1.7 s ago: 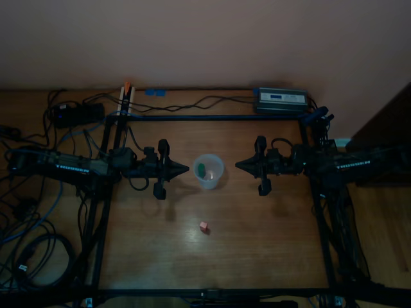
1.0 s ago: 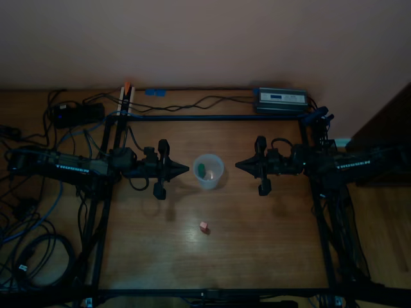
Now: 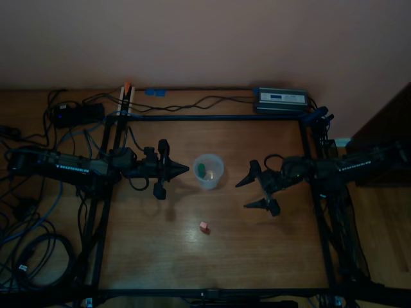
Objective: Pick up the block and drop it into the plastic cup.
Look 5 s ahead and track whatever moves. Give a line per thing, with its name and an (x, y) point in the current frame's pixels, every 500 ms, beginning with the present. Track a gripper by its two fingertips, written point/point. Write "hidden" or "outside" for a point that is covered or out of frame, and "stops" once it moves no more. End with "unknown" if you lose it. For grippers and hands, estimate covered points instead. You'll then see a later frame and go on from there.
robot's right gripper: (242, 208)/(234, 188) (230, 213)/(226, 199) (225, 219)/(221, 207) (216, 222)/(212, 210) (213, 230)/(208, 217) (211, 231)/(205, 217) (207, 233)/(201, 219) (206, 233)/(200, 219) stops

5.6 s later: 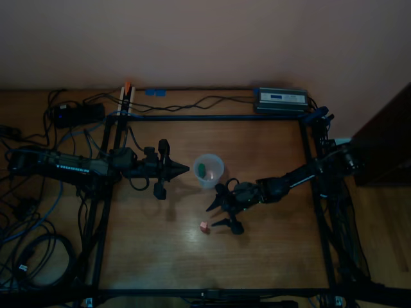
red block: (204, 228) (204, 229) (204, 229) (204, 229) (203, 229) (222, 205) (233, 173) (220, 159) (208, 153) (210, 160) (213, 168)
robot's right gripper: (208, 226)/(204, 213) (203, 234)/(198, 220) (197, 242)/(191, 229) (196, 238)/(193, 230) (195, 235)/(194, 231) (212, 211)/(211, 207) (227, 177)/(227, 173) (209, 156)/(209, 152) (198, 156)/(198, 152) (198, 160)/(199, 145) (205, 150)/(207, 138)

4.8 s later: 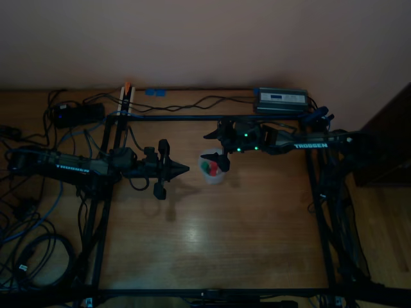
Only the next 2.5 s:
robot's right gripper: (199, 155)/(201, 138) (224, 145)/(224, 143) (245, 155)/(245, 151) (252, 156)/(252, 150) stops

